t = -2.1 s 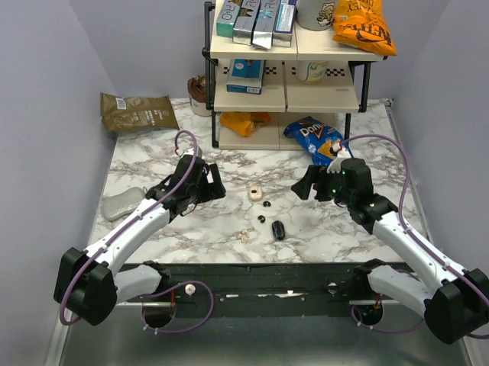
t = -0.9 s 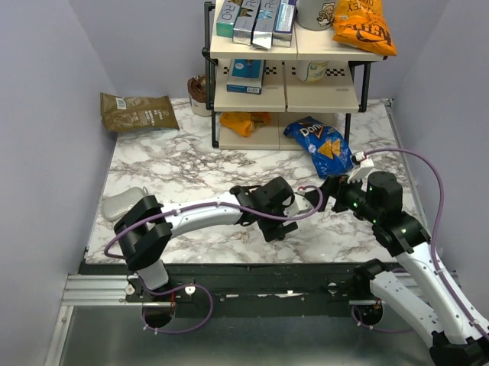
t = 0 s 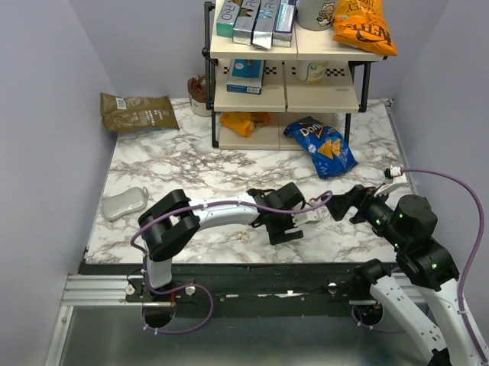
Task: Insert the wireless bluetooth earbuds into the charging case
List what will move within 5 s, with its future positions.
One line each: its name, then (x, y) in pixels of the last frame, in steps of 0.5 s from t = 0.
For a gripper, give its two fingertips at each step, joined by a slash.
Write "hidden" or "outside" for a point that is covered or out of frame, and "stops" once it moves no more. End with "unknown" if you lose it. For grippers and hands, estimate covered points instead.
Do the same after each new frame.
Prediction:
robot's left gripper: (278, 221)/(282, 242) (277, 221)/(283, 242) (277, 220)/(284, 240) (276, 219)/(284, 240) (275, 220)/(283, 240) (275, 220)/(282, 236) (281, 201)/(290, 216) (262, 207)/(271, 224) (257, 193)/(268, 211) stops
robot's right gripper: (324, 195)/(344, 193) (328, 192)/(347, 193) (328, 191)/(347, 192) (328, 192)/(347, 193) (328, 192)/(347, 193) (328, 188)/(348, 190) (332, 167)/(354, 168) (300, 181)/(319, 177) (268, 201)/(286, 189) (261, 204)/(279, 192) (257, 201)/(275, 189)

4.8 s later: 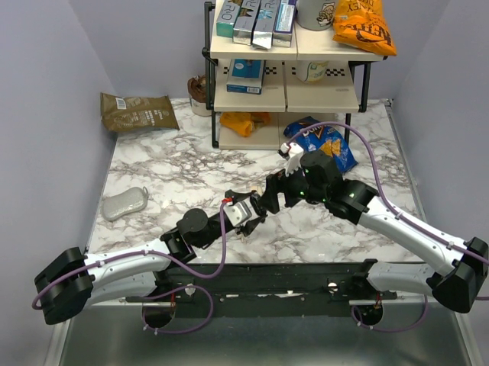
black charging case: (258, 204) (257, 204) (257, 203) (258, 202) (258, 201) (258, 201) (262, 197) (276, 190) (270, 198) (267, 203) (266, 204)
robot's left gripper: (257, 196)/(268, 214) (257, 196)/(268, 214) (255, 196)/(266, 213) (255, 195)/(266, 213) (254, 194)/(266, 212) (253, 193)/(265, 210) (252, 186)/(270, 208) (260, 191)/(269, 216) (275, 208)/(273, 230) (273, 202)/(272, 224) (272, 201)/(272, 221)
robot's right gripper: (258, 201)/(276, 190) (257, 201)/(274, 190) (262, 196)/(280, 185) (262, 196)/(276, 186) (261, 198)/(269, 192) (262, 196)/(262, 196) (267, 192)/(267, 192) (283, 183)/(283, 183) (274, 191)/(274, 191) (271, 196)/(271, 196) (270, 197)/(270, 197)

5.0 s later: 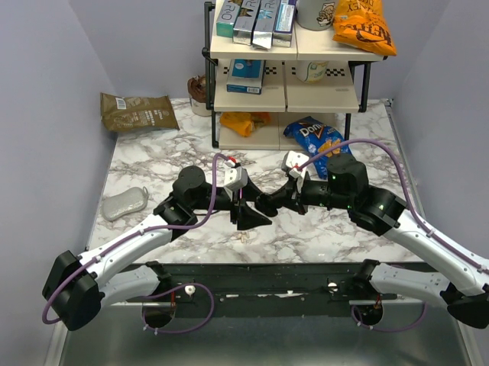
black charging case: (266, 204) (264, 204) (262, 204) (261, 204) (232, 198) (223, 198) (222, 199) (223, 200) (223, 201) (224, 201) (227, 200)
robot's left gripper: (272, 201)/(272, 221) (272, 207)/(272, 217) (272, 210)/(272, 216) (264, 207)/(265, 214) (237, 200)/(240, 205) (228, 199)/(232, 203) (227, 200)/(232, 204) (229, 202)/(233, 205) stops
robot's right gripper: (270, 197)/(270, 197) (270, 199)/(270, 199) (270, 199)/(270, 199) (272, 192)/(286, 171) (279, 204)/(284, 201) (268, 207)/(273, 204) (262, 212)/(268, 208) (263, 218)/(269, 214) (262, 218)/(268, 215) (260, 218)/(265, 215) (261, 215)/(261, 215)

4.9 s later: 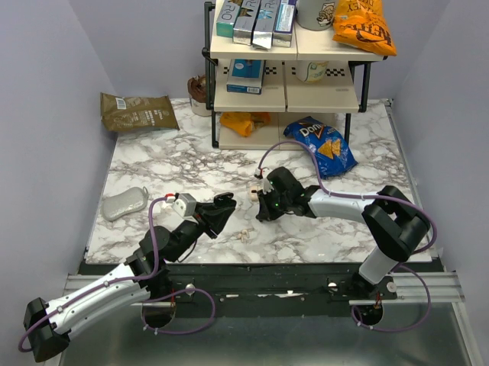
black charging case: (225, 201) (239, 195) (252, 189) (269, 190) (270, 205) (270, 206) (269, 206) (268, 204) (268, 203) (269, 200) (266, 199)
black earbud: (260, 218) (272, 213) (285, 208) (295, 205) (285, 212) (280, 214) (276, 215) (276, 211) (274, 208) hidden hidden
robot's left gripper: (230, 203)/(234, 207) (231, 205)/(235, 209) (245, 203)/(249, 208) (273, 194)/(272, 200) (272, 211)/(270, 217) (272, 212)/(270, 218) (272, 212)/(270, 218) (272, 211)/(270, 218) (273, 209)/(271, 215) (273, 206)/(272, 212) (271, 204)/(270, 210)
robot's right gripper: (260, 216)/(261, 215) (263, 213)/(263, 213) (286, 191)/(286, 191) (299, 204)/(299, 204) (289, 211)/(289, 211) (284, 213)/(284, 213) (278, 213)/(278, 213) (276, 209)/(276, 209) (274, 208)/(274, 208) (275, 208)/(276, 203) (295, 196)/(300, 186)

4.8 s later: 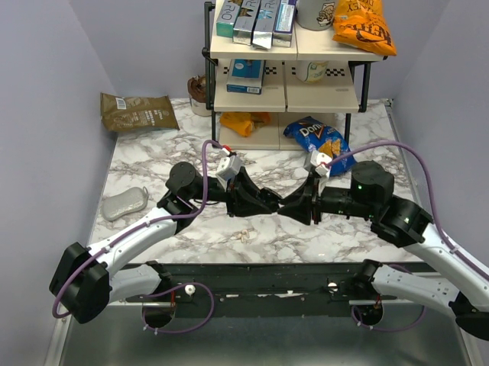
black charging case: (270, 198) (261, 200) (252, 203) (245, 204) (246, 206) (247, 207) stops
black earbud: hidden hidden hidden (267, 204) hidden hidden hidden hidden hidden (281, 209) (281, 209)
robot's left gripper: (274, 204)/(272, 210) (260, 208)/(261, 215) (251, 207)/(253, 214) (250, 207)/(252, 213) (251, 209)/(253, 215) (251, 211)/(254, 217) stops
robot's right gripper: (278, 210)/(280, 202) (287, 193)/(292, 190) (271, 202)/(278, 199) (264, 199)/(274, 196) (263, 204)/(276, 200) (262, 203)/(276, 198) (268, 202)/(283, 197) (276, 206)/(290, 200) (275, 202)/(287, 199) (283, 213)/(291, 212) (291, 210)/(291, 210)

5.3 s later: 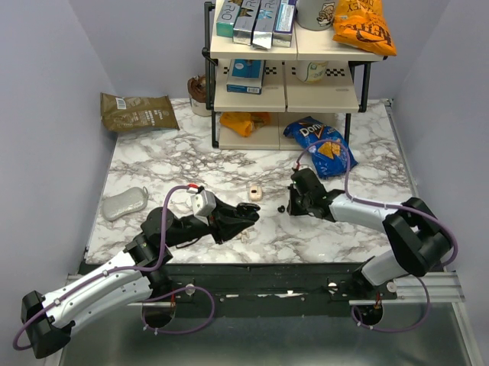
black charging case: (248, 210) (248, 210) (248, 210) (248, 210) (248, 210) (248, 210) (248, 210) (249, 211) (249, 208) (247, 193) (257, 197)
black earbud: (281, 209) (279, 208) (275, 208) (274, 208) (274, 208) (274, 208) (273, 208) (273, 208) (275, 205) (285, 193) (290, 199)
robot's left gripper: (252, 215)/(255, 221) (253, 215)/(255, 222) (253, 215)/(256, 221) (253, 214)/(255, 221) (253, 215)/(255, 221) (253, 215)/(256, 221) (253, 215)/(256, 221) (254, 216)/(256, 222) (254, 216)/(256, 222) (251, 207)/(253, 214) (265, 206)/(265, 213)
robot's right gripper: (288, 209)/(288, 209) (283, 205)/(283, 205) (277, 204)/(277, 204) (276, 196)/(282, 195) (274, 202)/(282, 200) (276, 206)/(284, 204) (272, 208)/(280, 206) (274, 207)/(275, 207) (276, 204)/(276, 204) (287, 184)/(287, 184) (301, 203)/(301, 203)

